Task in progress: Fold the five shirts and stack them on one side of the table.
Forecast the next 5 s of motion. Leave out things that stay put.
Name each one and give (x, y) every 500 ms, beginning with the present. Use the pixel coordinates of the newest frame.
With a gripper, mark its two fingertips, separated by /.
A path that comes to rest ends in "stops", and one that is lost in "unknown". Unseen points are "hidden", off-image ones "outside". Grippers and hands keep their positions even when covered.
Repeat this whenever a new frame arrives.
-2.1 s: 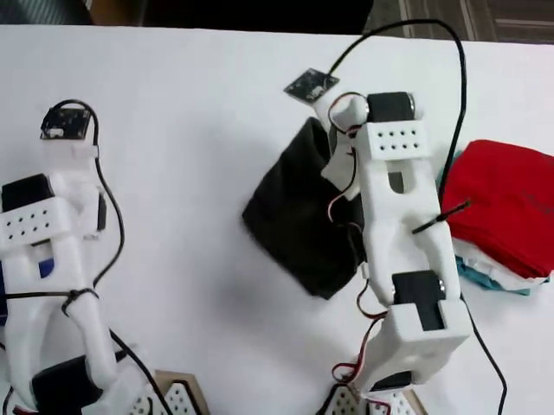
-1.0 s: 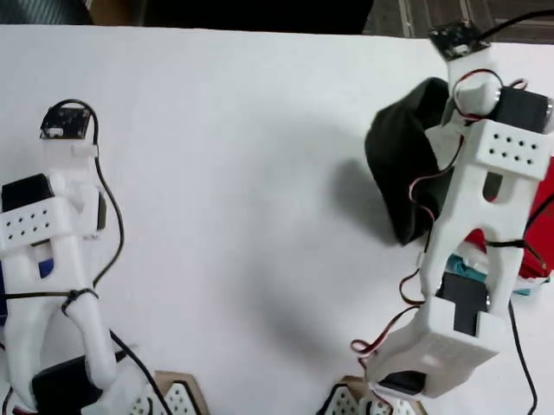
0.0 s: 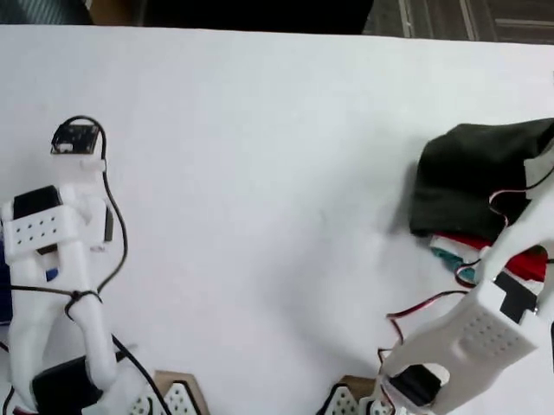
dark green shirt: (488, 183) (507, 190) (525, 197) (524, 198) (524, 198) (524, 196) (513, 200) (513, 201) (520, 201) stops
left gripper: (90, 239)/(80, 239) (90, 239)/(80, 239) (90, 239)/(80, 239) (90, 239)/(80, 239) (90, 239)/(80, 239) (90, 239)/(80, 239) (90, 239)/(80, 239) (90, 239)/(80, 239) (90, 239)/(80, 239) (69, 242)/(57, 243) (47, 244)/(33, 247)
right gripper: (545, 176)/(552, 175) outside outside outside outside outside (530, 183)/(545, 182) (537, 182)/(551, 180) outside outside outside

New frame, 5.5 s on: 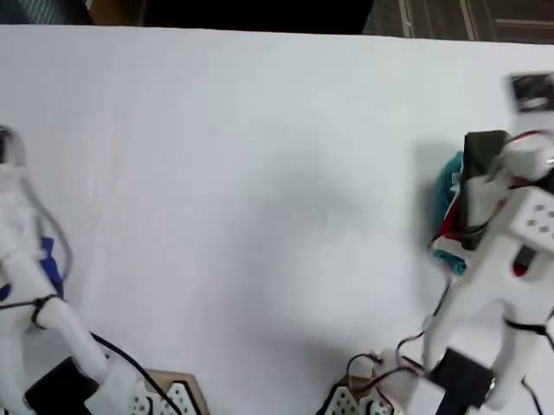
blue shirt: (14, 276) (14, 276) (14, 276) (27, 257) (93, 200) (158, 212) (166, 229) (164, 231) (175, 226) (225, 202) (258, 183)
left gripper: (26, 247)/(10, 251) outside outside outside (124, 150)/(114, 149) (198, 171)/(189, 167) (124, 173)/(82, 169) outside outside outside outside
right gripper: (489, 201)/(515, 195) (364, 262)/(385, 245) (362, 265)/(383, 248) (359, 269)/(381, 252) (359, 263)/(380, 245) (359, 262)/(381, 245) (346, 261)/(368, 244) (248, 217)/(267, 195) (178, 203)/(191, 182) (249, 161)/(257, 152) (269, 136)/(286, 124)

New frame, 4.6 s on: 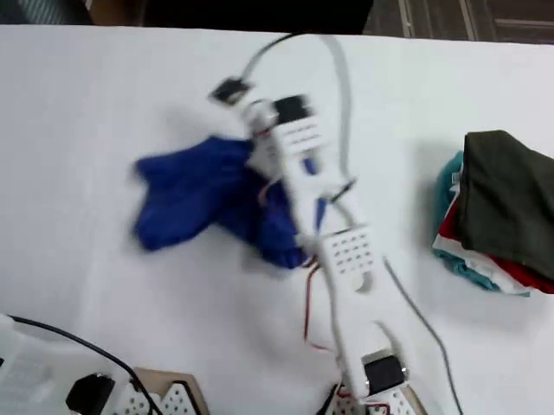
blue shirt: (235, 197) (264, 180) (269, 180) (268, 178) (255, 168) (254, 165) (305, 192) (314, 195) stops
right gripper: (263, 153)/(270, 146) (270, 131)/(290, 118) (213, 176)/(230, 156) (217, 147)/(226, 138) (219, 108)/(229, 100) (242, 81)/(252, 73) (309, 117)/(320, 108) (262, 160)/(282, 144) (297, 164)/(315, 151) (267, 149)/(287, 135) (278, 160)/(295, 146)

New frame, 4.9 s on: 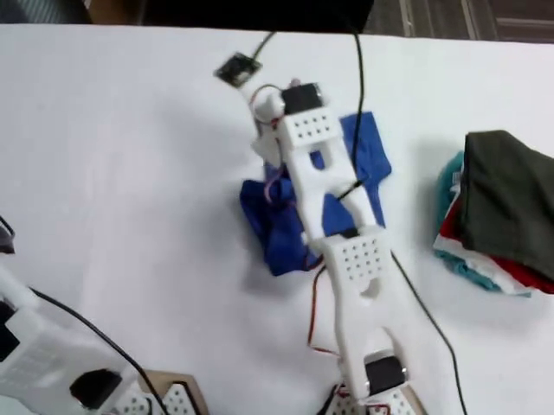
blue shirt: (315, 195) (313, 197) (304, 195) (300, 203) (298, 214) (298, 223) stops
left gripper: outside outside outside outside outside (22, 258)/(2, 261) (22, 258)/(2, 261) (22, 258)/(2, 261) (21, 258)/(1, 261) (21, 258)/(1, 261) (35, 254)/(10, 256)
right gripper: (274, 158)/(293, 144) (292, 165)/(304, 156) (263, 111)/(272, 104) (266, 97)/(275, 90) (279, 97)/(289, 90) (294, 102)/(306, 94) (293, 141)/(313, 127) (216, 220)/(231, 200) (210, 242)/(224, 222) (220, 232)/(232, 215) (236, 198)/(244, 190)

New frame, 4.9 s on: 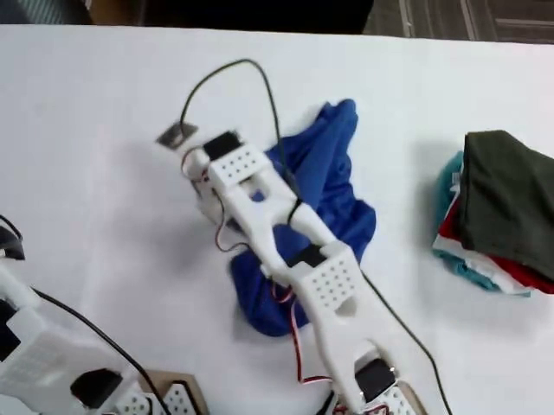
blue shirt: (300, 225) (304, 220) (317, 217) (330, 212) (338, 205) (336, 206) (336, 206) (336, 201) (320, 177) (309, 140) (308, 199)
left gripper: (22, 258)/(2, 261) (85, 238)/(45, 237) (196, 244)/(163, 233) (268, 254)/(242, 237) (274, 262)/(258, 248) (259, 235)/(245, 227) (259, 239)/(240, 228) (251, 239)/(243, 233) (210, 175)/(203, 170) (150, 117)/(139, 113) (73, 139)/(59, 138)
right gripper: (229, 220)/(235, 213) (267, 108)/(276, 101) (341, 95)/(351, 89) (397, 85)/(408, 80) (422, 82)/(432, 78) (422, 82)/(432, 78) (422, 82)/(432, 78) (419, 86)/(429, 82) (422, 63)/(432, 59) outside (504, 46)/(519, 48)

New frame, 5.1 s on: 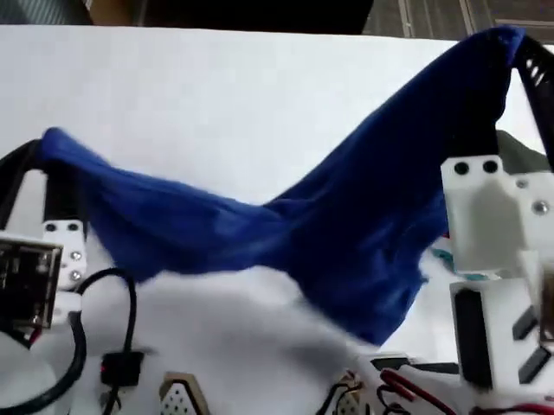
blue shirt: (308, 216) (290, 216) (308, 195) (292, 203) (276, 211) (268, 212) (265, 208) (268, 221) (273, 227) (276, 231) (278, 234)
left gripper: (57, 147)/(42, 147) (48, 151)/(34, 151) (49, 160)/(36, 160) (55, 152)/(41, 152) (60, 143)/(46, 143) (89, 147)/(76, 146) (132, 157)/(123, 156) (138, 198)/(128, 195) (138, 232)/(129, 228) (143, 270)/(134, 265) (145, 274)/(136, 270)
right gripper: (504, 46)/(519, 48) (461, 26)/(476, 24) (484, 33)/(501, 35) (452, 23)/(469, 24) (420, 14)/(438, 14) (388, 37)/(403, 35) (355, 81)/(365, 76) (360, 124)/(370, 118) (368, 169)/(378, 163) (385, 220)/(396, 215) (382, 253)/(392, 248)

